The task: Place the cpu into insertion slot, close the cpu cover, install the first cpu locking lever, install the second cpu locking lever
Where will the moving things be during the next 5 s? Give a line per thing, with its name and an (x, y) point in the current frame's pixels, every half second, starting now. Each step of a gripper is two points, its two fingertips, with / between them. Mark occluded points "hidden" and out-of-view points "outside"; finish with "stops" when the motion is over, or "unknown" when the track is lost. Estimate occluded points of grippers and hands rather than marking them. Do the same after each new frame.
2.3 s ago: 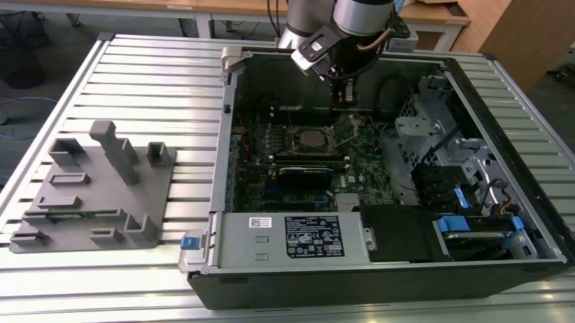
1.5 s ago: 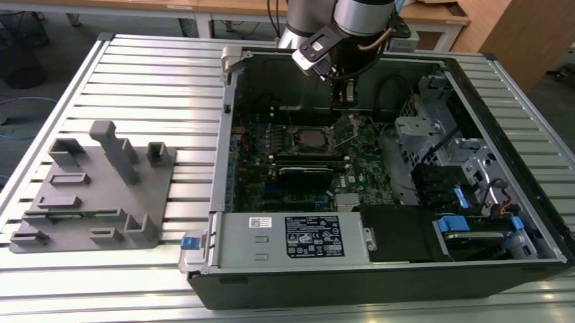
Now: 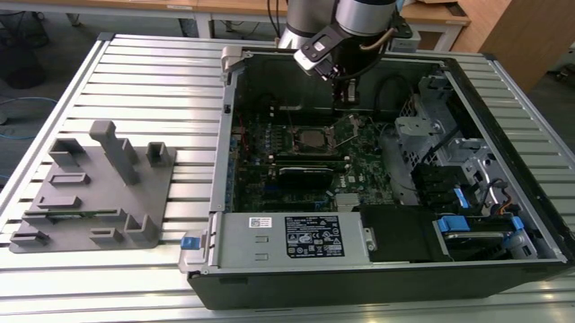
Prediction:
gripper: (335, 126)/(335, 126) (335, 126)/(335, 126) (336, 126)/(336, 126) (336, 126)/(336, 126) (336, 126)/(336, 126) (338, 126)/(338, 126) (343, 126)/(343, 126) (346, 126)/(346, 126) stops

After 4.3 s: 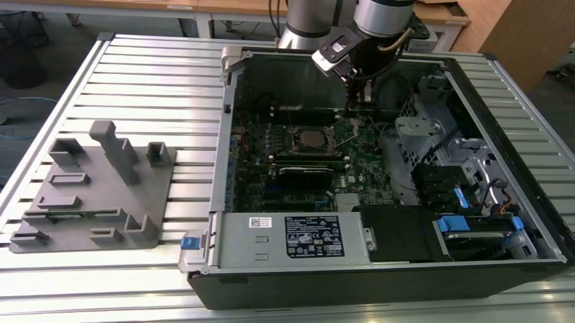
gripper: (348, 126)/(347, 126) (348, 126)/(348, 126) (350, 126)/(350, 126) (354, 126)/(354, 126) (360, 126)/(359, 126) (365, 126)/(365, 126) (366, 126)/(366, 126) (366, 128)/(366, 128) (365, 131)/(365, 131) stops

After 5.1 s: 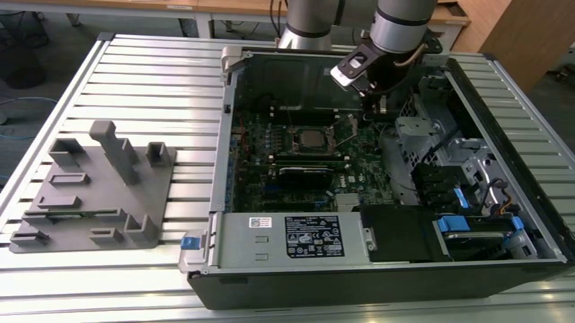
metal cpu cover: (344, 128) (335, 131) (326, 134) (316, 136) stops
gripper: (363, 133)/(363, 133) (355, 134)/(355, 134) (344, 134)/(344, 134) (334, 135)/(334, 135) (325, 136)/(325, 135) stops

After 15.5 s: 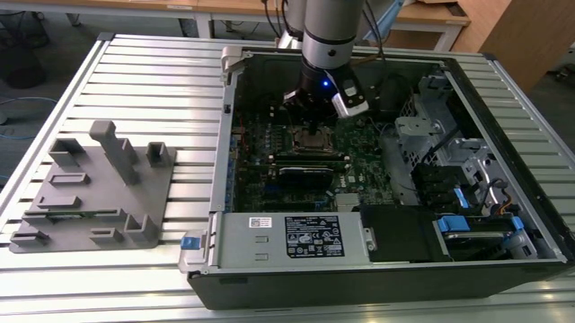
gripper: (312, 140)/(311, 140) (311, 142)/(310, 142) (307, 143)/(307, 143) (303, 144)/(303, 144) (300, 145)/(300, 145) stops

